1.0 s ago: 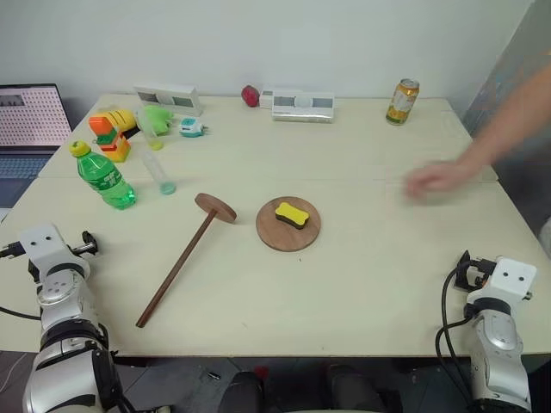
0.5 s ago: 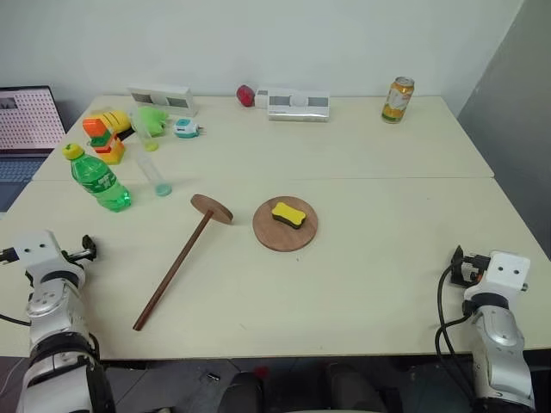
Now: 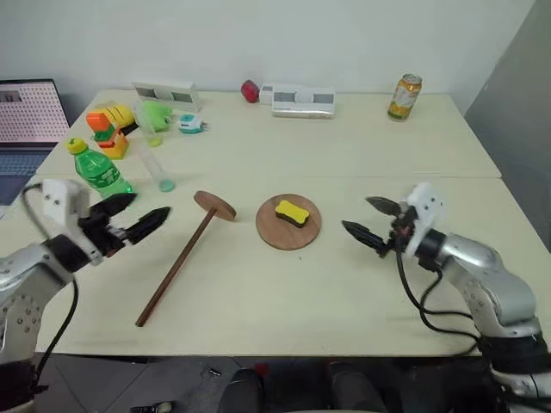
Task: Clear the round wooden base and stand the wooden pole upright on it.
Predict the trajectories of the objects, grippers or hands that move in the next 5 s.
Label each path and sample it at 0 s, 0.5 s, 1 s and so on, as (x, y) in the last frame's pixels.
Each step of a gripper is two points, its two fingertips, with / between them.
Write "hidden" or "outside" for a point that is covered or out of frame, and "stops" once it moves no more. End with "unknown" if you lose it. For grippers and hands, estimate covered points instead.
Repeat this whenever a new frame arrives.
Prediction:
yellow and black sponge: (292, 213) (288, 212) (285, 211) (326, 202) (411, 187) (410, 186) (422, 192) (418, 191) (419, 191) (418, 190) (412, 188)
wooden pole with disc top: (187, 250) (183, 251) (179, 253) (177, 254) (176, 255) (173, 256) (184, 249) (178, 250) (179, 238) (181, 239) (172, 238)
left gripper: (137, 194)/(170, 208) (173, 199)/(200, 220) (209, 203)/(230, 231) (231, 201)/(249, 233) (243, 192)/(259, 226) (229, 185)/(247, 217) (178, 227)/(207, 245) (188, 238)/(199, 243) (190, 225)/(200, 232) (190, 214)/(204, 230) (194, 212)/(207, 236)
right gripper: (341, 221)/(365, 199) (310, 218)/(335, 202) (280, 215)/(304, 204) (311, 201)/(335, 197) (395, 176)/(419, 176) (377, 155)/(412, 145) (275, 256)/(287, 215) (281, 253)/(294, 213) (283, 249)/(299, 210) (280, 246)/(297, 208) (272, 237)/(293, 203)

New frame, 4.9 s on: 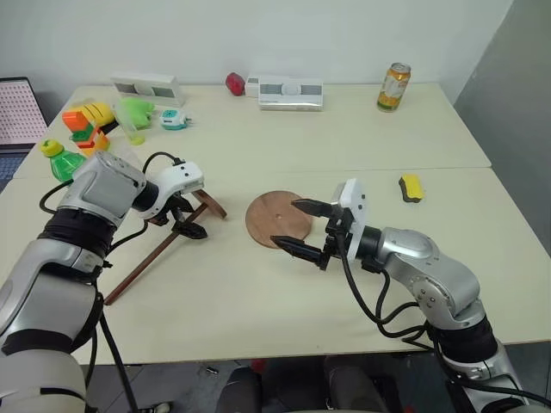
wooden pole with disc top: (171, 238) (175, 238) (176, 238) (173, 231) (203, 181) (263, 106) (276, 107) (281, 125) (279, 132) (277, 140) (277, 147)
left gripper: (194, 212)/(208, 236) (193, 213)/(205, 239) (195, 213)/(204, 234) (194, 214)/(202, 228) (222, 166)/(228, 174) (274, 84)/(280, 88) (284, 88)/(290, 92) (290, 107)/(296, 111) (289, 115)/(295, 119) (285, 126)/(292, 129) (278, 156)/(290, 164)
right gripper: (270, 237)/(291, 202) (277, 237)/(300, 204) (277, 236)/(300, 203) (277, 237)/(300, 204) (281, 243)/(302, 207) (290, 255)/(311, 218) (295, 258)/(318, 226) (300, 247)/(326, 218) stops

